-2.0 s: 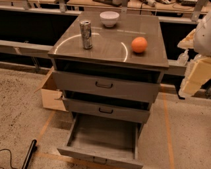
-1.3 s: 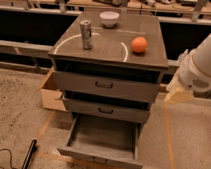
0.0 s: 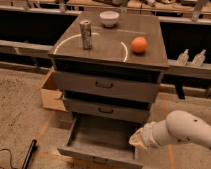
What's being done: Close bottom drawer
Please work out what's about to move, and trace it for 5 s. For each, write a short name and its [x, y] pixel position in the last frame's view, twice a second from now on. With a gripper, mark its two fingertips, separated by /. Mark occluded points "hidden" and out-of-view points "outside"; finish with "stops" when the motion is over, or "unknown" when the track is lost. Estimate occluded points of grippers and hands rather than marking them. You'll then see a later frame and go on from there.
robot gripper with yellow fingers: [130, 139]/[129, 142] [119, 139]/[118, 142] [117, 143]/[116, 146] [109, 145]/[108, 149] [103, 146]/[102, 149] [98, 147]/[97, 150] [95, 148]/[95, 152] [91, 151]/[91, 154] [87, 154]/[87, 157] [84, 157]/[83, 160] [81, 159]/[80, 162]

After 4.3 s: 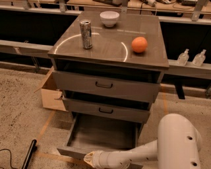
gray drawer with black handle: [102, 141] [102, 141] [102, 141] [102, 141] [102, 139] [103, 137] [104, 134] [104, 131] [105, 128] [105, 126] [105, 125]
robot gripper with yellow fingers: [85, 157]/[84, 160] [82, 158]/[81, 161] [80, 158]/[79, 161] [80, 157]/[78, 160] [83, 153]/[82, 157] [87, 148]/[86, 151] [89, 142]/[87, 145] [87, 136]/[85, 139] [86, 130]/[84, 133] [87, 126]/[85, 128] [87, 124]/[85, 126]

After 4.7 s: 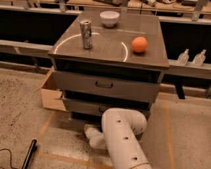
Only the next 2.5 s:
robot gripper with yellow fingers: [87, 125]/[85, 127] [86, 123]/[84, 126] [87, 122]/[85, 124] [87, 123]/[85, 125] [87, 128]/[85, 131] [90, 130]/[88, 133]

